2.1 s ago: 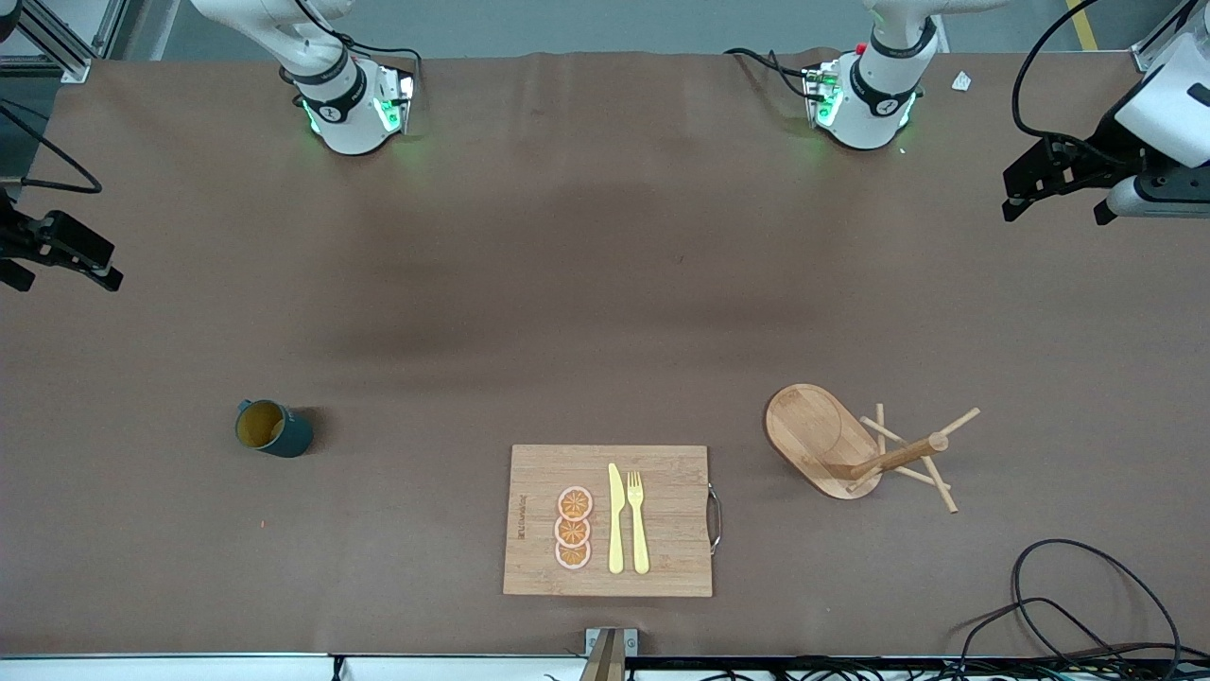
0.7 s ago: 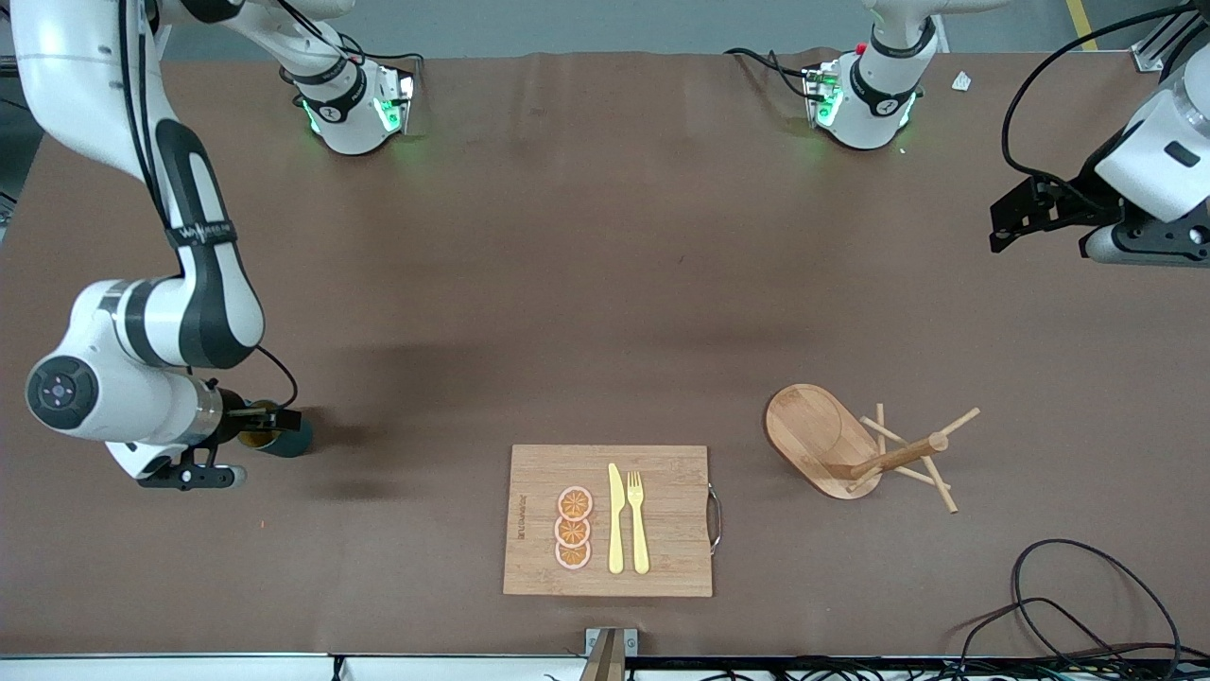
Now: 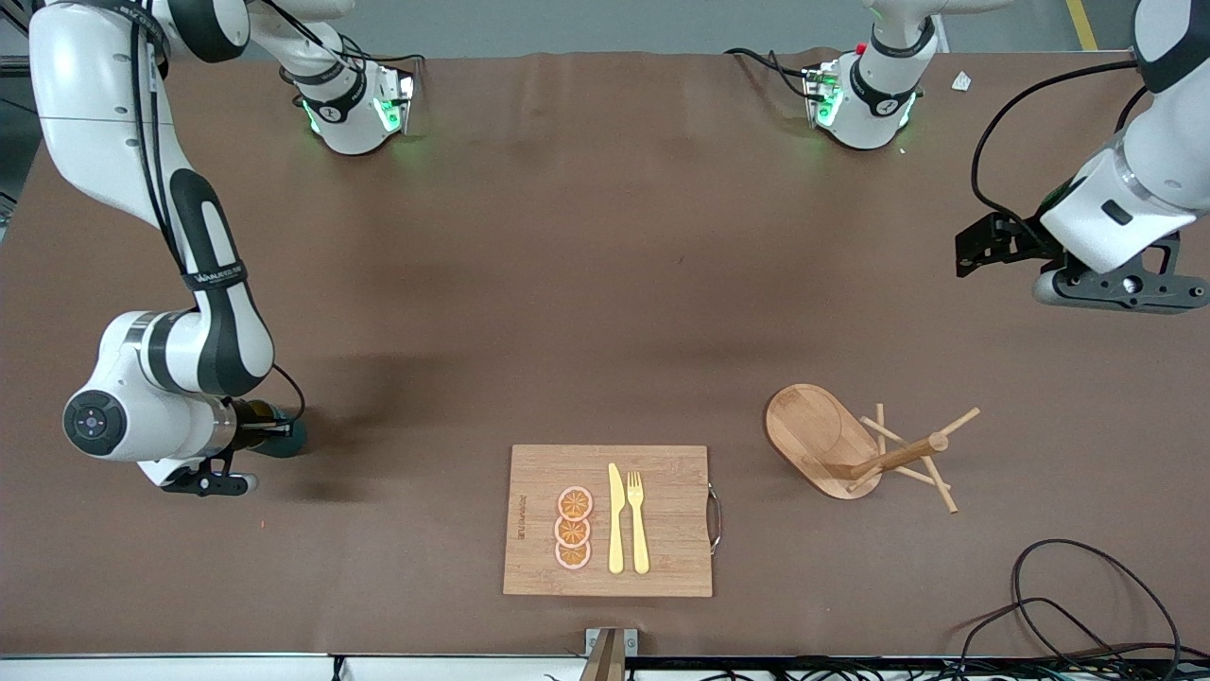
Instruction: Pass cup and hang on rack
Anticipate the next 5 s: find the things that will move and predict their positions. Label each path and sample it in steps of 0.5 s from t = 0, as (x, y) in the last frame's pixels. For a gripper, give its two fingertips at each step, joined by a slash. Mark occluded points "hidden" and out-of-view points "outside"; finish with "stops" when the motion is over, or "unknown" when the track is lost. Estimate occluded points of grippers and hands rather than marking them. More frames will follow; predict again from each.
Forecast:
dark teal cup: (274, 428) (326, 422) (483, 405) (556, 386) (629, 367) (688, 352) stops
robot's left gripper: (961, 271)/(1039, 278) (940, 281)/(1017, 289) (928, 288)/(1004, 297) (909, 302)/(983, 312) (890, 299)/(967, 312) (815, 294)/(888, 300) (696, 288)/(763, 278) (636, 309)/(685, 276) (610, 337)/(640, 295) (635, 354)/(653, 315) (645, 355)/(659, 323)
robot's right gripper: (274, 425)/(286, 426) (303, 434)/(305, 434) (493, 399)/(495, 399) (668, 351)/(670, 351) (646, 367)/(677, 368) (437, 423)/(497, 433) (244, 456)/(304, 474) (96, 425)/(162, 435) (86, 355)/(152, 361) (65, 363)/(137, 359) (68, 364)/(140, 359)

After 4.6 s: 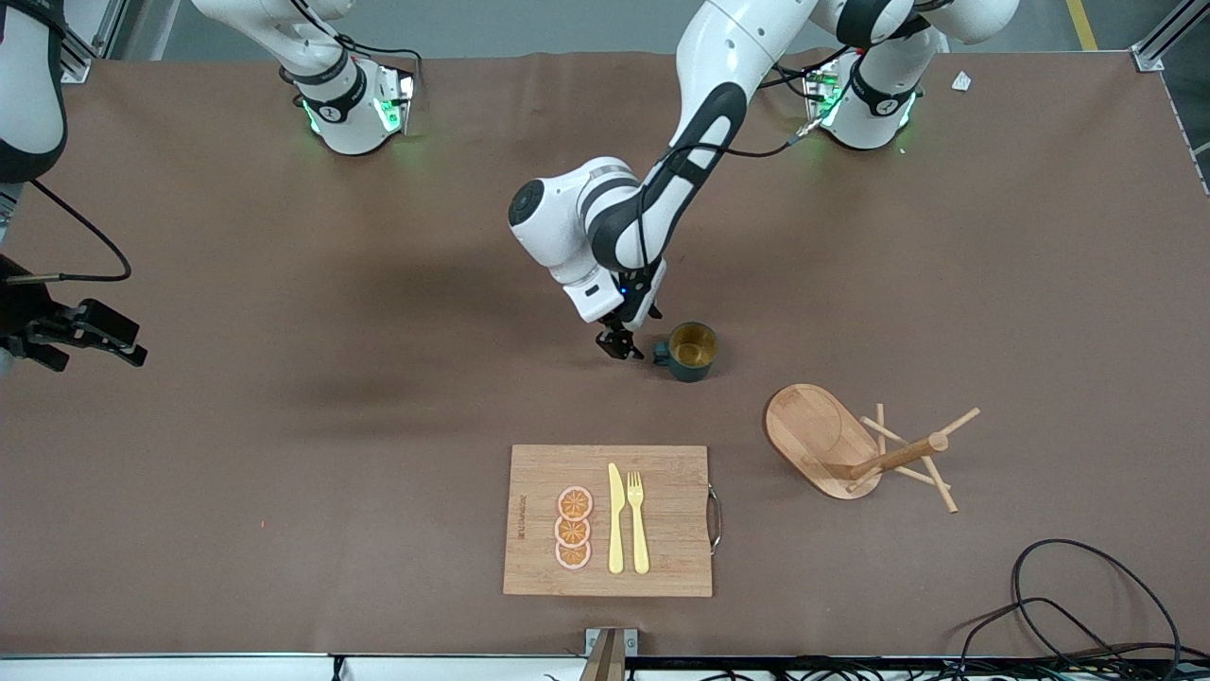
dark teal cup: (688, 352) (688, 351) (688, 350) (682, 347) (669, 347) (675, 355) (714, 379) (762, 401) (796, 402) (827, 397) (851, 404)
robot's left gripper: (639, 355)/(656, 317) (650, 357)/(663, 325) (656, 359)/(668, 330) (656, 348)/(660, 338) (631, 343)/(637, 333) (633, 347)/(639, 335) (674, 362)/(679, 349) (734, 389)/(737, 375) (789, 388)/(793, 375) (824, 381)/(828, 368) (853, 392)/(855, 379)
robot's right gripper: (67, 364)/(139, 359) (68, 364)/(140, 359) (70, 363)/(143, 357) (70, 362)/(143, 357) (69, 363)/(143, 357) (59, 365)/(138, 358) (35, 348)/(119, 340) (46, 345)/(129, 337) (50, 345)/(134, 335) (31, 304)/(116, 296) (40, 292)/(120, 291)

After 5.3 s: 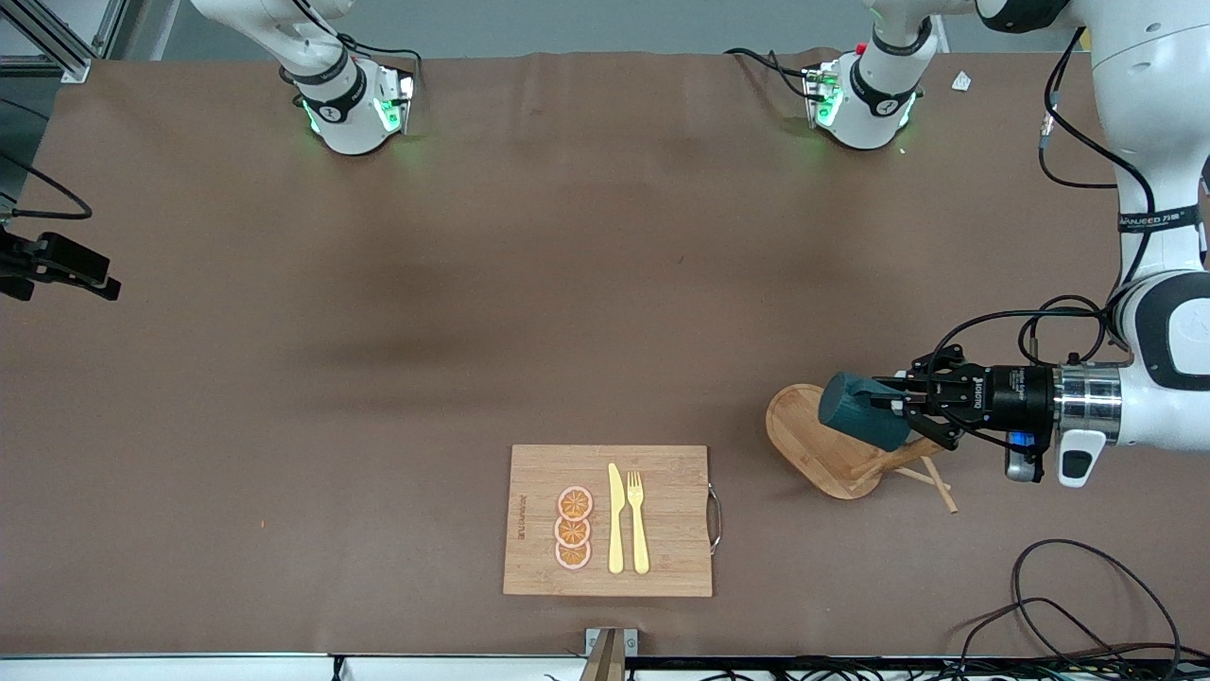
robot's left gripper: (871, 399)/(873, 386) (871, 405)/(872, 392) (867, 407)/(868, 394) (867, 413)/(868, 400) (871, 419)/(871, 406) (875, 427)/(876, 406) (889, 448)/(889, 388) (884, 405)/(903, 353) (912, 360)/(962, 326) (1014, 308)/(1091, 291) (1042, 222)/(1130, 217)

